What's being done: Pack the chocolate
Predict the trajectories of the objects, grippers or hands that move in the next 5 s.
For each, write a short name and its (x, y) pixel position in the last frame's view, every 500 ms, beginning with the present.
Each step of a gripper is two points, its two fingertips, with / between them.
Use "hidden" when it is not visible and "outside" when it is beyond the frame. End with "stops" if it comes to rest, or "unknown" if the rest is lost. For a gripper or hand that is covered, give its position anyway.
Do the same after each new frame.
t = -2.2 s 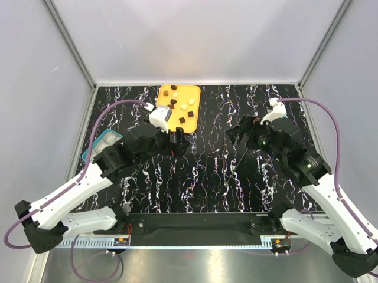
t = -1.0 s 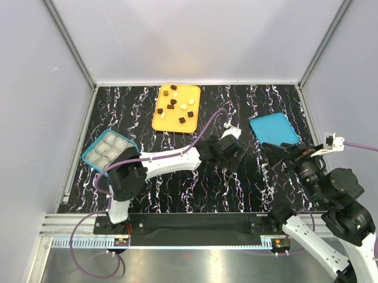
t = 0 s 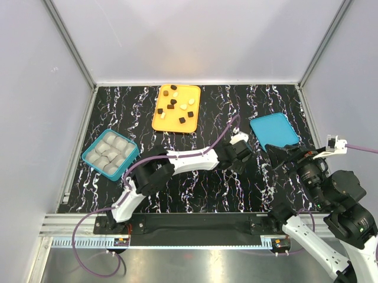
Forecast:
black tongs: (232, 160) (214, 166) (194, 172) (189, 173) (187, 174) (188, 174) (188, 174) (188, 174) (187, 167) (181, 154) (175, 167)
robot's left gripper: (220, 159)/(237, 166) (204, 169)/(216, 173) (182, 175)/(196, 179) (177, 177)/(192, 180) (176, 173)/(195, 178) (178, 175)/(197, 181) (179, 175)/(196, 181) (180, 175)/(195, 180) (178, 174)/(190, 178) (175, 161)/(187, 165) (171, 162)/(183, 166)

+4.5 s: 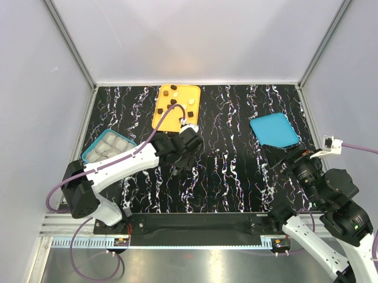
black tongs: (181, 153) (176, 166) (174, 177) (176, 181) (178, 180) (179, 180) (179, 180) (180, 164) (176, 140) (169, 117) (177, 119)
robot's left gripper: (175, 160)/(188, 164) (171, 162)/(183, 166) (162, 184)/(174, 188) (166, 181)/(183, 185) (167, 180)/(186, 183) (169, 180)/(186, 183) (170, 180)/(186, 182) (169, 178)/(181, 181) (177, 149)/(188, 152) (164, 124)/(173, 126) (169, 126)/(177, 128)
robot's right gripper: (264, 144)/(280, 147) (266, 146)/(281, 149) (266, 147)/(281, 149) (263, 147)/(279, 150) (263, 148)/(279, 150) (265, 148)/(281, 151) (265, 148)/(281, 151) (264, 148)/(280, 151) (264, 150)/(280, 153) (256, 153)/(272, 155) (251, 149)/(269, 150)

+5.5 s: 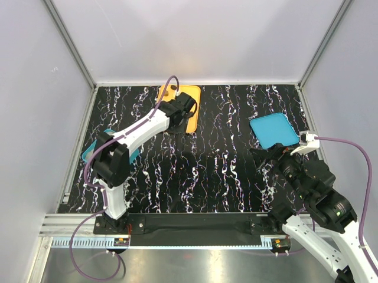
black tongs: (180, 126) (177, 127) (178, 129) (179, 129) (179, 131) (168, 126) (139, 122) (110, 132) (93, 146) (95, 148) (97, 145)
robot's left gripper: (171, 131)/(179, 133) (170, 135)/(179, 136) (171, 131)/(180, 133) (172, 132)/(182, 134) (174, 135)/(182, 137) (173, 134)/(178, 135) (138, 127)/(144, 126) (102, 147)/(108, 145) (88, 161)/(94, 158) (93, 165)/(98, 162) (94, 161)/(99, 158)

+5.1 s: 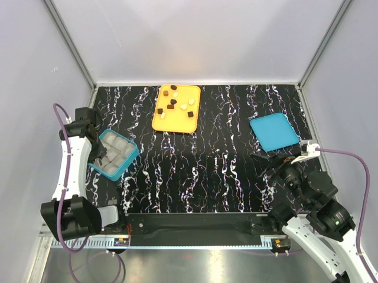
black tongs: (97, 145) (96, 143) (115, 131) (143, 118) (157, 114) (159, 116) (159, 118) (160, 119) (155, 123) (138, 131) (122, 146)
robot's left gripper: (94, 161)/(100, 158) (92, 163)/(100, 160) (100, 141)/(108, 138) (148, 126)/(155, 126) (156, 123)/(161, 123) (155, 124)/(161, 124) (156, 126)/(162, 126) (157, 126)/(163, 127) (156, 130)/(161, 130) (144, 128)/(149, 128) (118, 157)/(123, 155)
robot's right gripper: (252, 154)/(270, 152) (253, 153)/(271, 152) (247, 152)/(266, 152) (251, 146)/(270, 147) (251, 144)/(271, 145) (251, 143)/(271, 145) (252, 143)/(272, 145) (252, 143)/(272, 145) (254, 144)/(274, 145) (256, 147)/(276, 148) (252, 153)/(270, 152)

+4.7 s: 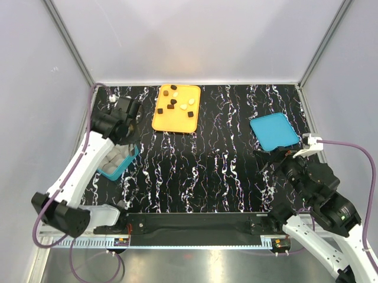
black tongs: (131, 135) (115, 155) (110, 163) (110, 164) (106, 155) (103, 147) (128, 131) (153, 121) (171, 120) (180, 121) (181, 120)
robot's left gripper: (131, 141)/(136, 140) (113, 163)/(118, 161) (105, 173)/(110, 171) (105, 176)/(110, 173) (105, 175)/(112, 172) (99, 158)/(106, 154) (125, 137)/(132, 135) (152, 124)/(159, 124) (174, 125)/(181, 126) (177, 128)/(185, 129) (179, 125)/(187, 126)
robot's right gripper: (255, 150)/(274, 150) (251, 155)/(269, 152) (254, 158)/(272, 154) (254, 158)/(272, 154) (255, 159)/(273, 154) (254, 155)/(272, 151) (247, 145)/(267, 144) (241, 137)/(261, 140) stops

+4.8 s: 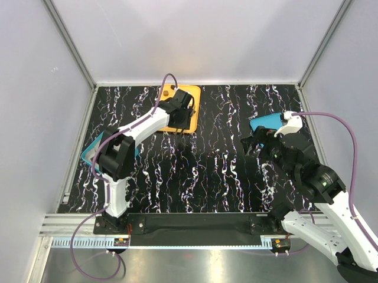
black tongs: (181, 121) (181, 118) (182, 119) (182, 120) (171, 121) (138, 133) (114, 155) (115, 165) (113, 168) stops
robot's left gripper: (179, 127)/(187, 128) (179, 124)/(187, 125) (179, 125)/(186, 126) (181, 126)/(187, 127) (178, 124)/(183, 125) (131, 135)/(137, 134) (115, 162)/(121, 159) (114, 175)/(120, 172) (110, 178)/(116, 175) stops
robot's right gripper: (243, 140)/(263, 142) (242, 140)/(263, 142) (243, 140)/(263, 142) (244, 141)/(264, 142) (247, 142)/(267, 144) (240, 153)/(258, 152) (234, 156)/(251, 152) stops

